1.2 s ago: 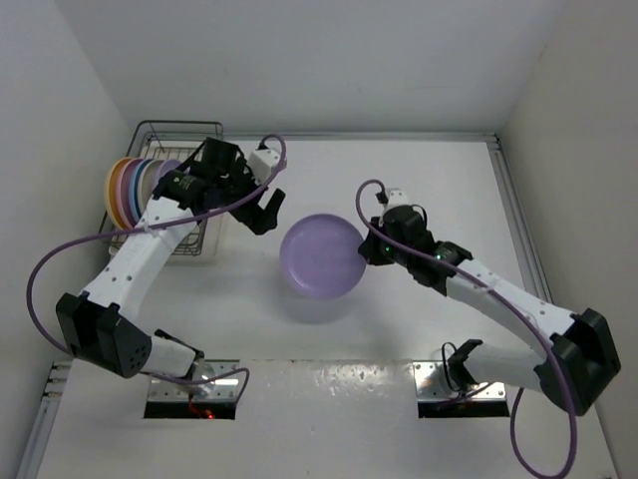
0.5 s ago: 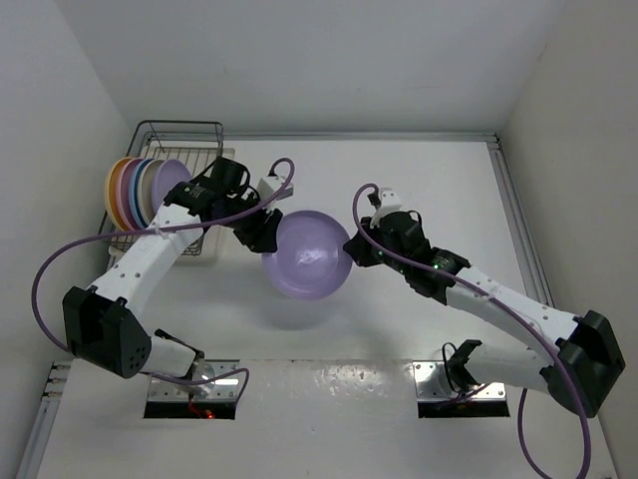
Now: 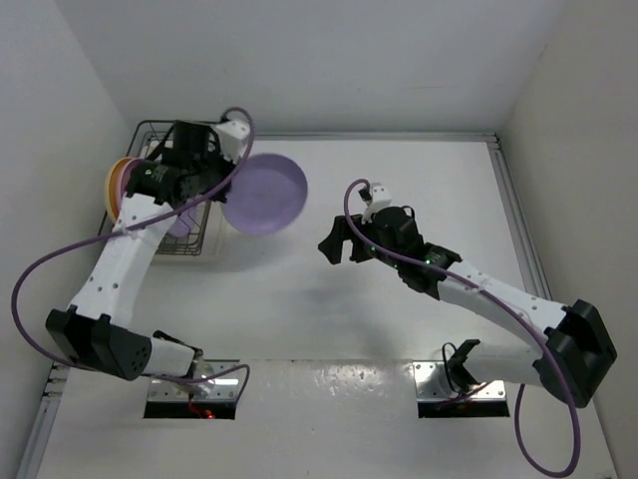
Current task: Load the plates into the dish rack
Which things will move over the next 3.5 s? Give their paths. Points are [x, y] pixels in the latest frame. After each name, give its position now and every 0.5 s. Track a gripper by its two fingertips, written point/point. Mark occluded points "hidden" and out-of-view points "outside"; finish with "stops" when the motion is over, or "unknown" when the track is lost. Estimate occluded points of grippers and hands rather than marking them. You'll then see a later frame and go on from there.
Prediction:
purple plate: [264, 194] [192, 189] hidden hidden [184, 199] stops
robot's left gripper: [229, 188]/[230, 188] [152, 189]/[153, 189] [147, 187]/[148, 187] [155, 206]/[156, 206] [156, 222]/[194, 224] [187, 265]/[210, 296] [210, 276]/[229, 307] [214, 283]/[231, 315]
robot's right gripper: [321, 243]/[352, 236] [329, 242]/[361, 237] [343, 241]/[375, 239] [347, 241]/[379, 240] [357, 248]/[390, 247] [395, 273]/[430, 276] [414, 291]/[449, 300] [415, 294]/[450, 303]

